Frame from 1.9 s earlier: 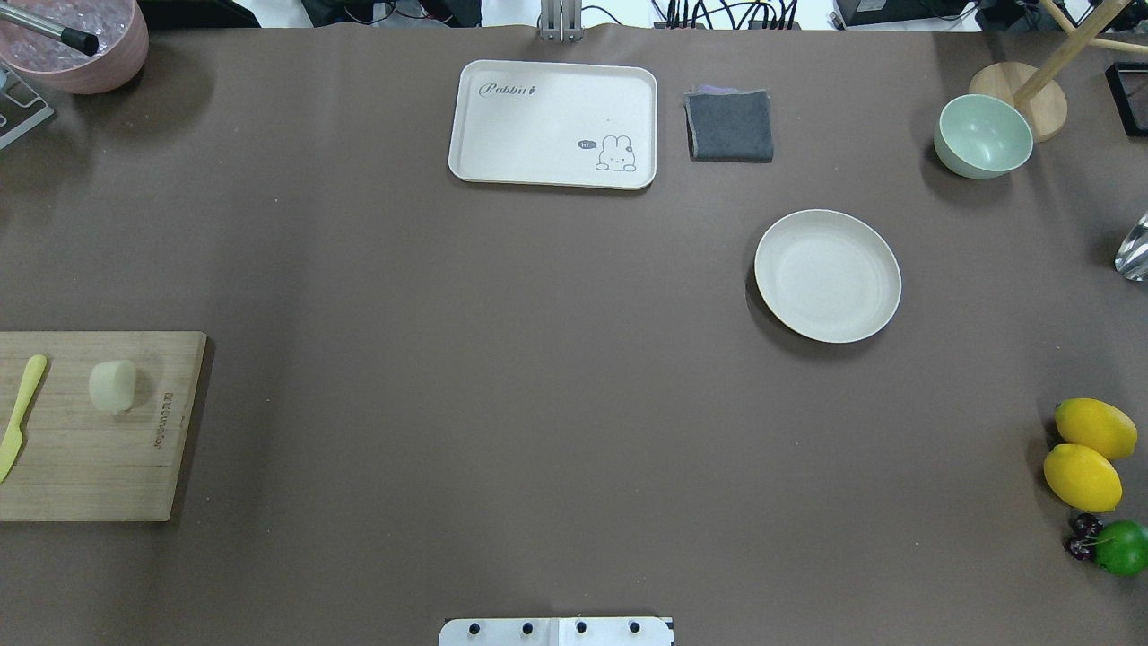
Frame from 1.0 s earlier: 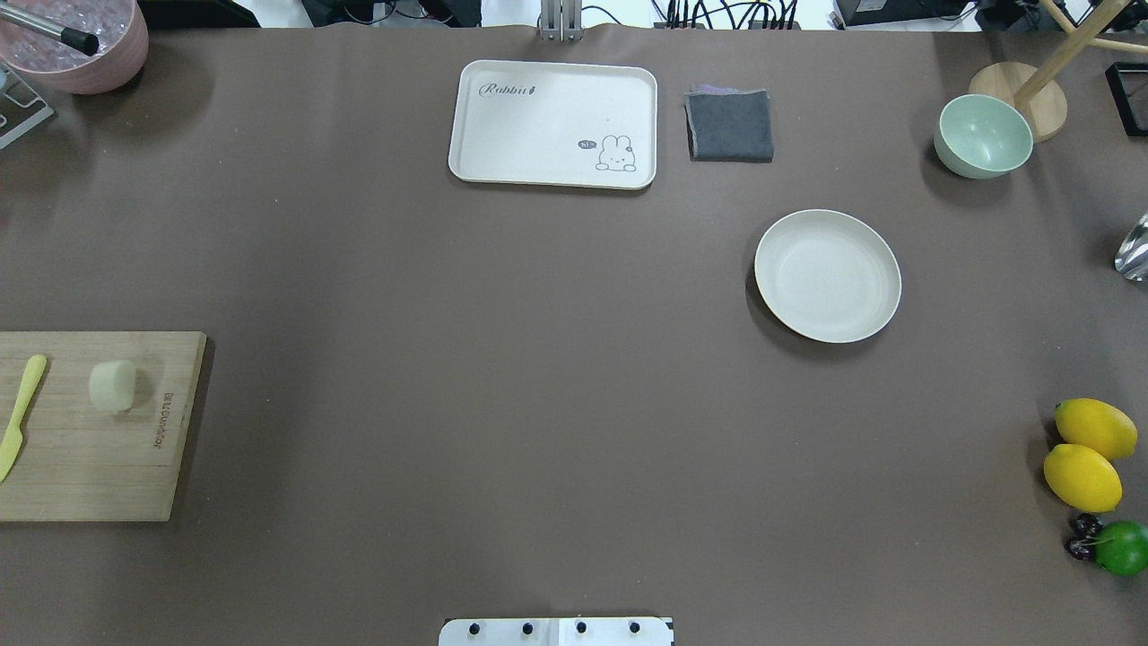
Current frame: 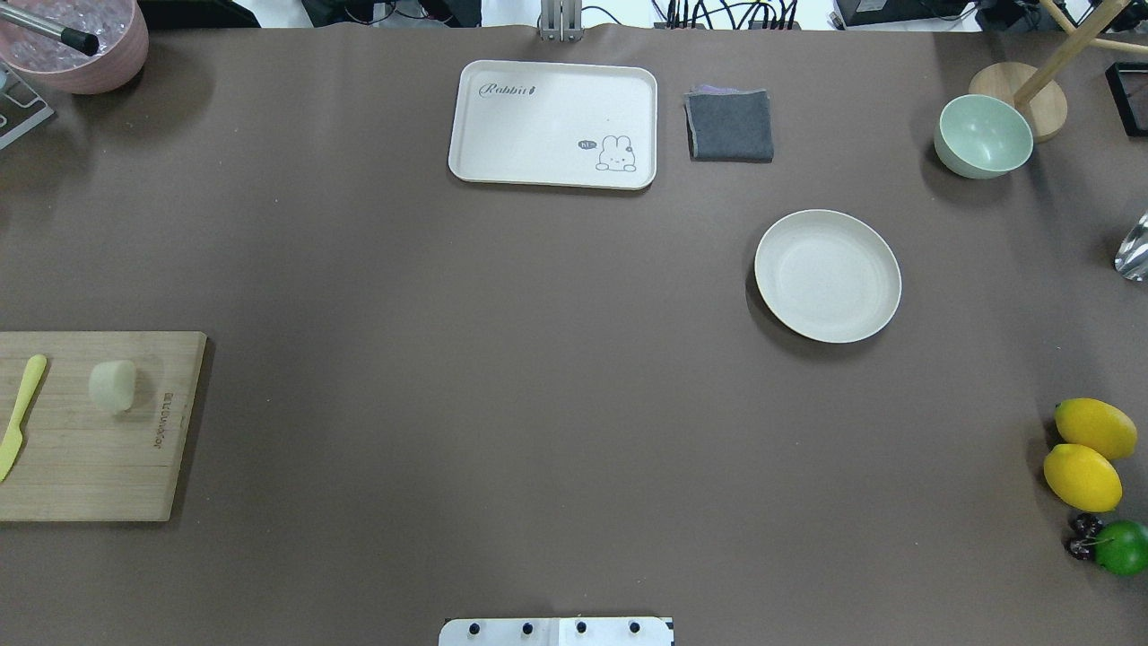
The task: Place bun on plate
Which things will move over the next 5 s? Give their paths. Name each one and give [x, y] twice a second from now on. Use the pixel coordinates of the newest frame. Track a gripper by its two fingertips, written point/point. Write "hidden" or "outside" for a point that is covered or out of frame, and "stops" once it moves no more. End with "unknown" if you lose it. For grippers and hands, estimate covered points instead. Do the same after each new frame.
round white plate: [827, 276] [827, 276] [827, 276] [827, 276] [827, 276] [816, 293] [737, 296] [644, 296] [548, 339] [515, 361] [510, 365]
robot's right gripper: outside [1039, 251]/[1112, 255] [911, 262]/[971, 271] [885, 286]/[924, 293] [887, 297]/[906, 301] [883, 299]/[890, 300] [848, 284]/[851, 285] [724, 300]/[727, 301] [613, 363]/[616, 364] [577, 379]/[581, 381] [587, 341]/[636, 360]

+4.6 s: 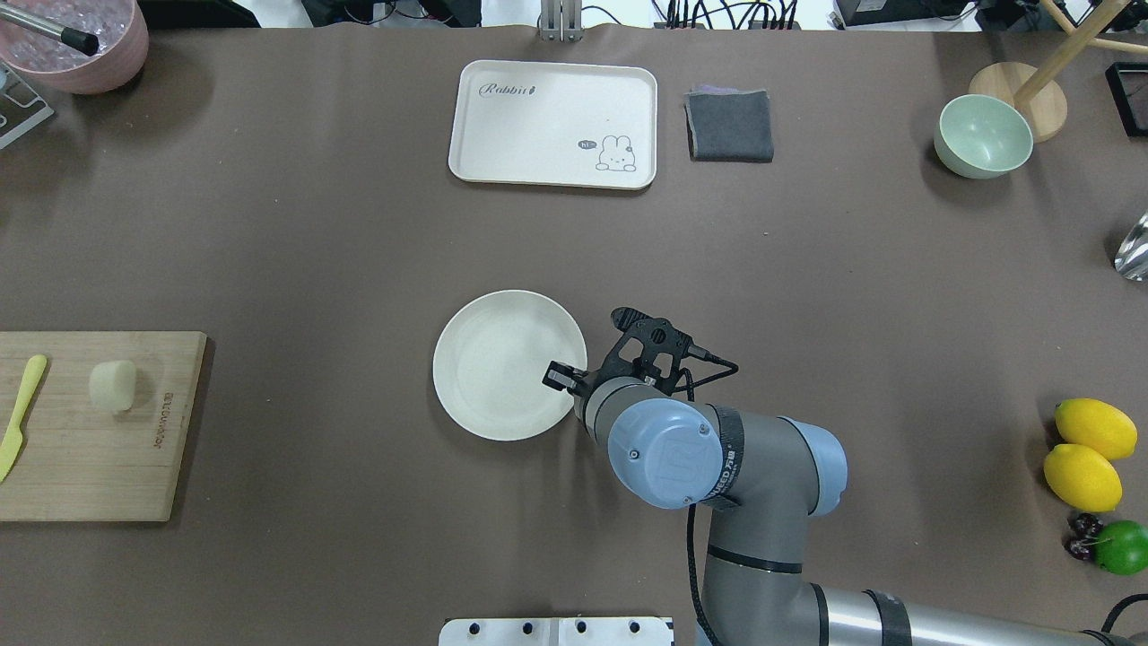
pale bun: [113, 386] [113, 386] [113, 386] [113, 386] [113, 386] [123, 382] [150, 372] [177, 362] [273, 354] [437, 355] [501, 367]
robot's left gripper: outside outside outside [23, 326]/[83, 331] [86, 360]/[147, 365] [95, 371]/[157, 378] [114, 376]/[149, 380] [149, 373]/[154, 374] [272, 331]/[277, 331] [461, 352]/[466, 352] [503, 366]/[511, 365]
robot's right gripper: [576, 375]/[587, 380] [602, 320]/[666, 344] [781, 234]/[856, 247] [1073, 225]/outside outside outside outside outside outside outside outside

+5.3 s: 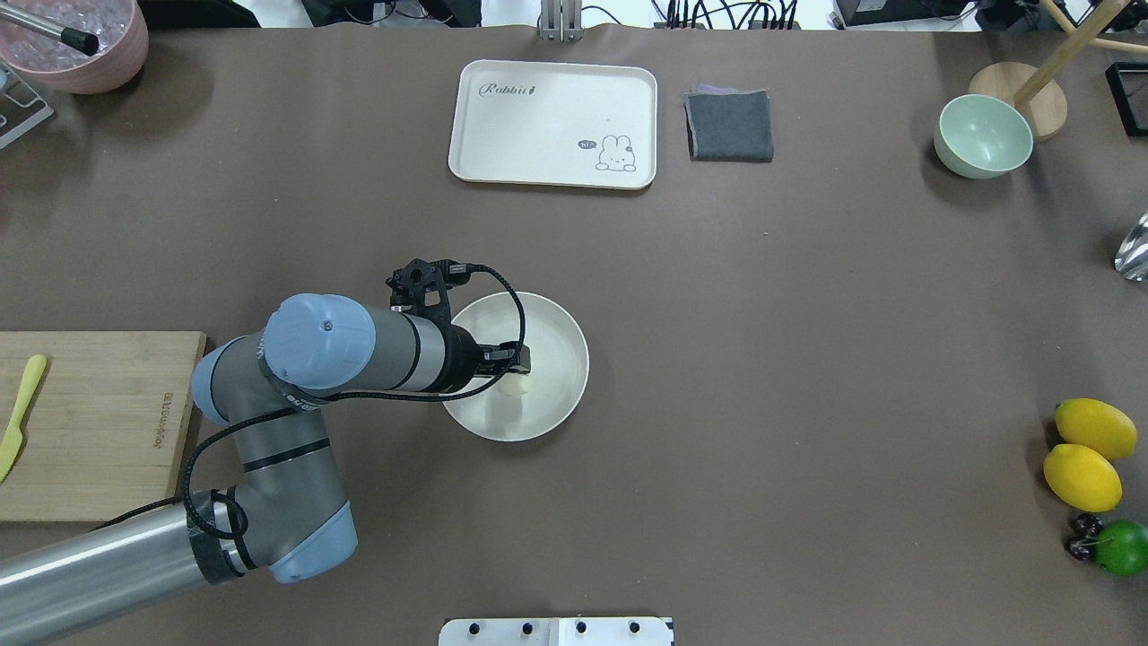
robot's left gripper: [493, 367]/[520, 364] [485, 367]/[527, 362] [461, 351]/[520, 343] [293, 254]/[367, 262] outside/[63, 153] outside outside outside outside outside outside

